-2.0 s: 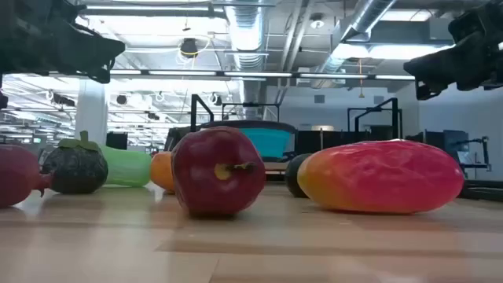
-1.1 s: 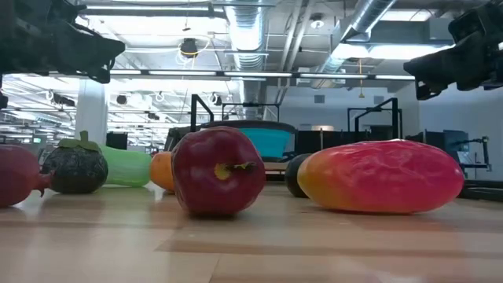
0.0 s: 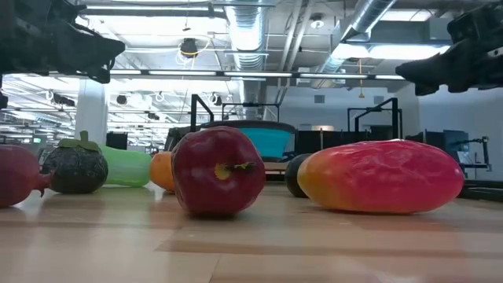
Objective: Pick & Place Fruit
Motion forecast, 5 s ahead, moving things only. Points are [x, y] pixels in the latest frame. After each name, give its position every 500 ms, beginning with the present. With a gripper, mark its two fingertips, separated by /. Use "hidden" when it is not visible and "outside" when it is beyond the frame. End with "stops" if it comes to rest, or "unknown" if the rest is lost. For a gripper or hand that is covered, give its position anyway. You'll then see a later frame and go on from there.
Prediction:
small red pomegranate: hidden hidden hidden hidden hidden hidden hidden hidden [293, 97] [252, 90] [244, 79]
robot's left gripper: [124, 49]/[124, 48] [124, 45]/[124, 44] [124, 44]/[124, 43] [133, 52]/[132, 52] [133, 53]/[133, 53] [137, 70]/[137, 70] [142, 81]/[142, 80] [146, 54]/[146, 54] [185, 56]/[185, 55] [236, 76]/[240, 65] [235, 84]/[241, 63]
robot's right gripper: [400, 72]/[395, 74] [393, 63]/[390, 69] [376, 37]/[375, 45] [350, 95]/[358, 111] [342, 147]/[375, 171] [330, 159]/[366, 184] [330, 178]/[362, 198] [331, 161]/[346, 171] [280, 98]/[287, 99] [242, 98]/[250, 88] [233, 83]/[243, 75]

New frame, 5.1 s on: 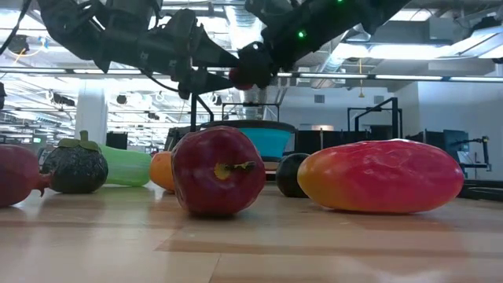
small red pomegranate: [243, 77] [237, 70] [237, 73] [234, 79] [233, 79] [232, 81] [242, 85] [262, 99] [253, 108] hidden hidden
robot's left gripper: [235, 84]/[242, 64] [237, 78]/[242, 61] [238, 76]/[240, 67] [237, 77]/[239, 77] [236, 75]/[238, 78] [235, 76]/[238, 79] [235, 77]/[238, 79] [234, 76]/[240, 70] [236, 65]/[239, 54] stops
robot's right gripper: [231, 79]/[242, 71] [224, 70]/[236, 65] [224, 74]/[237, 68] [253, 54]/[268, 62] [221, 56]/[244, 74] [218, 78]/[238, 87] [232, 89]/[243, 93] [251, 93]/[260, 99] [239, 127]/[248, 129] [240, 141]/[249, 141] [245, 142]/[257, 141]

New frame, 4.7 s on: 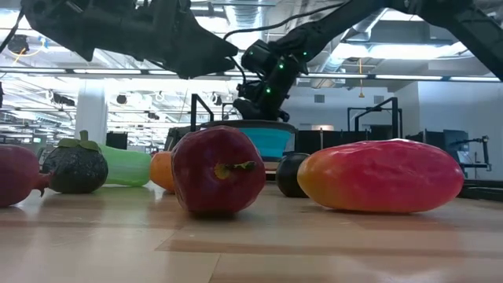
light green squash: [115, 166] [115, 166] [115, 166] [115, 166] [115, 166] [113, 166] [154, 100] [188, 49] [195, 56] [202, 63] [218, 64]
robot's left gripper: [236, 65]/[238, 51] [236, 65]/[238, 52] [228, 68]/[231, 57] [178, 69]/[181, 49] [137, 135]/[145, 128] [116, 182]/[123, 185] [156, 137]/[160, 125] [224, 57]/[222, 39] [230, 70]/[233, 57] [230, 69]/[233, 58] [231, 76]/[236, 53]
robot's right gripper: [243, 142]/[253, 141] [248, 132]/[259, 129] [251, 111]/[261, 107] [275, 93]/[283, 93] [280, 106]/[288, 105] [278, 103]/[286, 104] [274, 94]/[282, 96] [257, 27]/[259, 48] [228, 15]/[239, 53] [201, 36]/[215, 63] [218, 52]/[228, 69]

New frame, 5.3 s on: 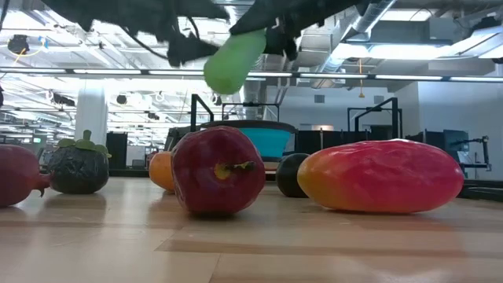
light green squash: [235, 59] [253, 61] [248, 110] hidden hidden hidden hidden hidden hidden hidden hidden
dark mangosteen with green cap: [79, 167] [79, 167] [79, 167] [79, 167] [79, 167] [79, 167] [79, 167] [79, 167] [81, 164] [83, 160] [99, 145]
robot's left gripper: [226, 48]/[230, 14] [218, 20]/outside [225, 39]/[226, 8] [224, 39]/[226, 8] [225, 37]/[226, 5] [225, 36]/[226, 4] [197, 52]/[198, 24] [124, 95]/[107, 72] [91, 160]/[87, 159] [98, 176]/[100, 173] [115, 157]/[122, 145]
robot's right gripper: [232, 35]/[241, 51] [248, 44]/[258, 56] [234, 106]/[246, 110] [239, 113]/[250, 119] [243, 115]/[256, 124] [246, 108]/[260, 116] [252, 80]/[260, 82] [261, 84]/[271, 85] [264, 83]/[275, 83] [246, 53]/[260, 53] [255, 25]/[267, 21]

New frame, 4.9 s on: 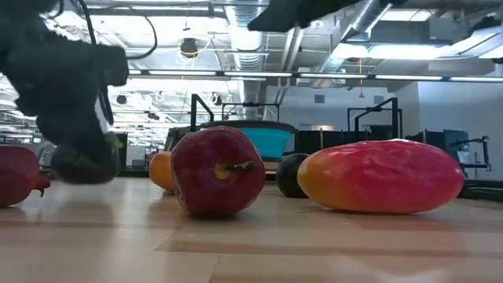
dark mangosteen with green cap: [86, 157] [152, 96] [219, 37] [234, 58] [235, 96] [234, 112] [230, 114] [226, 122] hidden hidden hidden
blue bowl with grey rim: [246, 141] [246, 141] [246, 141] [245, 141] [244, 141] [241, 141] [238, 141] [236, 141] stops
wooden tray with black handles: [293, 153] [293, 153] [293, 153] [292, 153] [290, 153] [287, 153] [283, 153] [281, 153] stops
robot's left gripper: [105, 168]/[110, 160] [175, 90]/[182, 71] [232, 43]/[235, 21] [253, 85]/[263, 76] [242, 109]/[254, 104] [233, 115]/[246, 112] [229, 119]/[242, 116] [227, 121]/[241, 119] [225, 121]/[240, 117] [238, 44]/[245, 26] [218, 20]/outside
robot's right gripper: [249, 28]/[262, 25] [271, 54]/[281, 51] [310, 76]/[322, 72] [325, 99]/[341, 95] [324, 97]/[340, 95] [324, 98]/[340, 94] [324, 98]/[340, 95] [324, 99]/[339, 94] [320, 95]/[336, 91] [307, 102]/[307, 109] [314, 180]/[306, 177]

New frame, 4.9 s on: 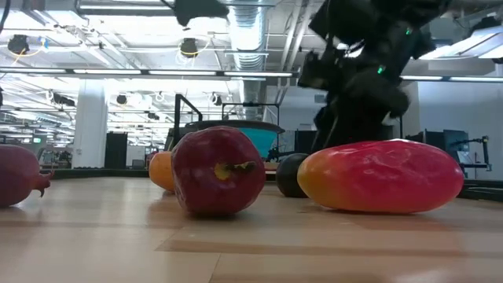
black plum: [298, 175] [272, 175] [270, 174] [246, 81] [227, 99] [216, 110] [218, 118] hidden hidden hidden hidden
robot's left gripper: [228, 12]/outside [202, 32]/[201, 9] [181, 105]/[187, 84] [177, 113]/[184, 96] [181, 108]/[188, 89] [184, 103]/[191, 83] [185, 101]/[192, 81] [186, 100]/[193, 79] [188, 96]/[195, 75] [184, 96]/[189, 74] [174, 95]/[176, 70]
robot's right gripper: [318, 171]/[308, 170] [276, 183]/[277, 179] [260, 183]/[266, 180] [236, 84]/[243, 89] [205, 108]/[214, 109] [206, 111]/[214, 112] [207, 115]/[219, 117] [212, 104]/[218, 106] [213, 108]/[213, 108] [217, 96]/[217, 96] [223, 135]/[222, 135]

